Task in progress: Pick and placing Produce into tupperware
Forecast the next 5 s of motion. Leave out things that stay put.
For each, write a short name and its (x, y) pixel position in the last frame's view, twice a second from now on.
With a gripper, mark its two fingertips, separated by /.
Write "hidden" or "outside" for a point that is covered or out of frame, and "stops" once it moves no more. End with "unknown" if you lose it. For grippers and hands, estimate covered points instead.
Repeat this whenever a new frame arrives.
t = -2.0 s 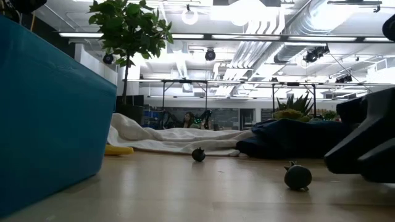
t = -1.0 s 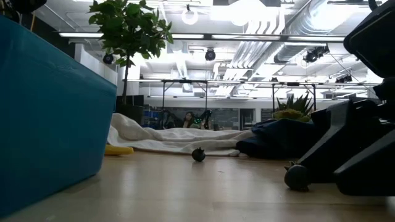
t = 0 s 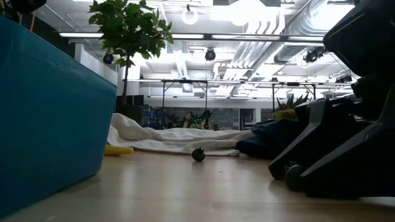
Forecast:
robot's right gripper: (301, 193)/(272, 179) (291, 189)/(277, 182) (287, 181)/(279, 177) (268, 138)/(262, 138) (162, 57)/(161, 63) outside/(80, 5) outside outside/(49, 4) (45, 1)/(50, 9) outside/(53, 14) (91, 27)/(97, 41)

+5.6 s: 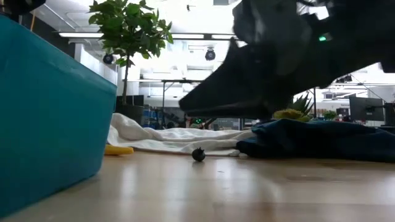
robot's right gripper: (179, 107)/(184, 112) (220, 129)/(225, 132) (224, 134)/(231, 137) (224, 146)/(232, 147) (215, 152)/(223, 153) (205, 152)/(213, 153) (200, 154)/(207, 155) (193, 154)/(201, 155) (192, 156)/(198, 156) stops

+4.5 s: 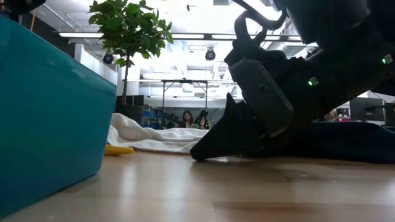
robot's right gripper: (192, 156)/(198, 156) (194, 156)/(197, 156) (171, 90)/(174, 94) outside/(108, 6) outside outside (60, 1)/(66, 13) (63, 9)/(73, 26) outside outside outside

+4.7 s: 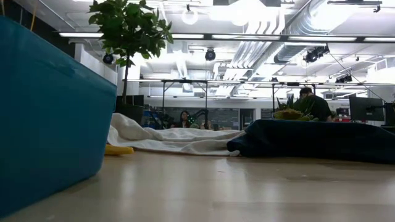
robot's left gripper: outside outside (146, 6)/outside (148, 23)/(143, 15) (140, 56)/(130, 45) (124, 75)/(106, 64) (128, 93)/(109, 87) (123, 119)/(105, 116) (121, 126)/(103, 124) (124, 134)/(107, 133) (117, 141)/(98, 141)
robot's right gripper: outside outside outside outside outside/(274, 6) outside/(274, 6) outside/(274, 6) outside/(277, 3) outside/(277, 3) stops

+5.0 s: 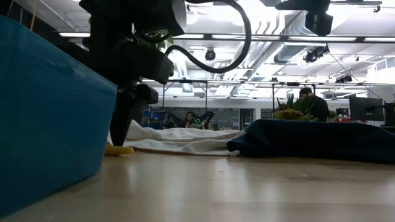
yellow toy banana: (114, 150) (114, 149) (114, 149) (113, 149) (114, 140) (143, 97) (156, 52) (151, 23) (147, 1) hidden hidden
robot's left gripper: (117, 141)/(98, 141) (111, 146)/(91, 147) (111, 146)/(91, 147) (107, 147)/(98, 147) (106, 137)/(101, 137) (134, 98)/(130, 97) (147, 55)/(144, 53) (142, 20)/(139, 16) outside outside outside
robot's right gripper: outside/(276, 6) outside/(276, 7) outside/(275, 7) outside/(275, 7) outside/(275, 7) outside/(275, 7) outside/(277, 4) outside/(278, 1) outside outside outside

